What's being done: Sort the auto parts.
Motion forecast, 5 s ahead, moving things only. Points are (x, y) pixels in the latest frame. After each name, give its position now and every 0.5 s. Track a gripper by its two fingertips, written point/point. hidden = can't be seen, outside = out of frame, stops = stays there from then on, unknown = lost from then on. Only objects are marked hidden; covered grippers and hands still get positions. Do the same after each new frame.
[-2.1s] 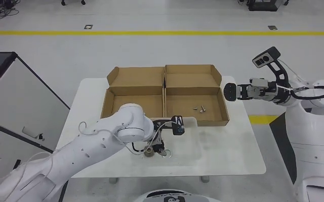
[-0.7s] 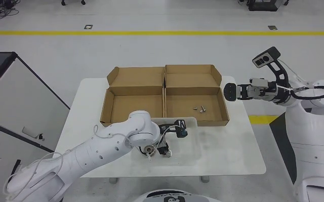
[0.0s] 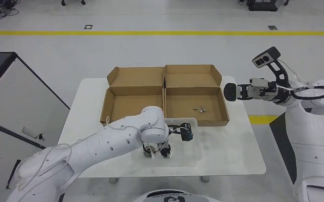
silver metal ring: (167, 154) (167, 154) (167, 154) (168, 155) (168, 155) (168, 155) (168, 155) (168, 155) (168, 155) (168, 151) (170, 143)
robot's left gripper: (165, 131)/(168, 161) (166, 132)/(168, 161) (165, 141)/(166, 157) (167, 144)/(167, 158) (167, 145)/(167, 156) (166, 146)/(166, 156) (166, 145)/(166, 154) (165, 147)/(165, 153) (165, 149)/(165, 153) (167, 146)/(167, 147) (168, 143)/(168, 143)

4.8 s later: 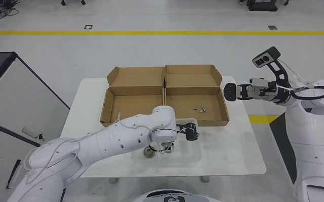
silver metal ring: (169, 148) (171, 135) (168, 123) (164, 111) (161, 105) (128, 87) (116, 81) (133, 89) (114, 82) (129, 86) (120, 82)
robot's left gripper: (168, 143)/(168, 144) (170, 132)/(170, 132) (165, 118)/(165, 118) (169, 104)/(169, 104) (166, 99)/(165, 100) (138, 74)/(137, 74) (101, 64)/(100, 64) (149, 85)/(148, 85) (113, 70)/(113, 71) (145, 82)/(145, 82) (118, 70)/(117, 70)

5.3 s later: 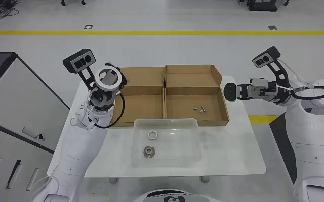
silver metal ring: (108, 78) (132, 80) (138, 69) (141, 81) (148, 90) (146, 96) (146, 100) (147, 104) stops
robot's left gripper: (117, 70)/(117, 70) (139, 72)/(139, 72) (141, 65)/(141, 65) (139, 78)/(140, 79) (146, 88)/(146, 88) (145, 93)/(145, 94) (145, 100)/(145, 101) (144, 102)/(146, 104) (138, 87)/(147, 105) (137, 72)/(143, 96) (149, 84)/(152, 113)

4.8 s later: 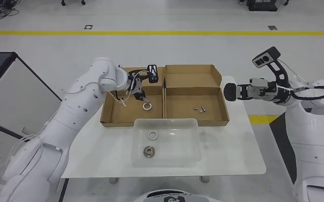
robot's left gripper: (145, 76)/(149, 103) (150, 90)/(154, 119) (153, 94)/(155, 125) (158, 112)/(154, 146) (158, 125)/(155, 150) (155, 132)/(154, 145) (154, 134)/(153, 144) (153, 132)/(153, 139) (153, 133)/(153, 137) (155, 134)/(155, 143) (156, 132)/(156, 145)

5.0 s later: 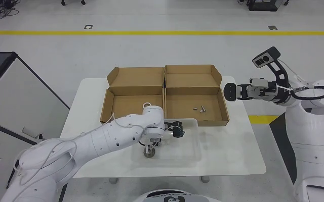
silver metal ring: hidden hidden hidden (158, 142) (159, 141) (162, 138) (163, 129) (162, 113) (161, 97) (161, 91) (139, 68)
robot's left gripper: (156, 132)/(156, 145) (157, 133)/(157, 144) (158, 132)/(158, 144) (157, 134)/(157, 145) (159, 137)/(159, 137) (163, 131)/(163, 131) (168, 125)/(168, 125) (165, 109)/(165, 110) (169, 87)/(169, 87) (167, 85)/(166, 86) (149, 62)/(149, 62)

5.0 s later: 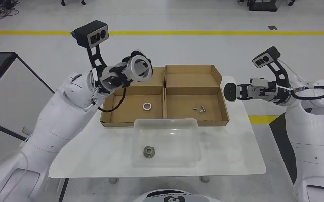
silver metal ring: (139, 68) (103, 47) (97, 48) (91, 48) (118, 57) (125, 60) (105, 56) (85, 53) (95, 54) (125, 58) (154, 62)
robot's left gripper: (149, 62)/(149, 62) (116, 39)/(116, 39) (134, 50)/(134, 51) (128, 47)/(128, 47) (114, 42)/(113, 43) (151, 61)/(151, 62) (96, 44)/(95, 45) (89, 42)/(88, 43) (126, 40)/(126, 41) (158, 45)/(158, 46) (154, 61)/(155, 61)

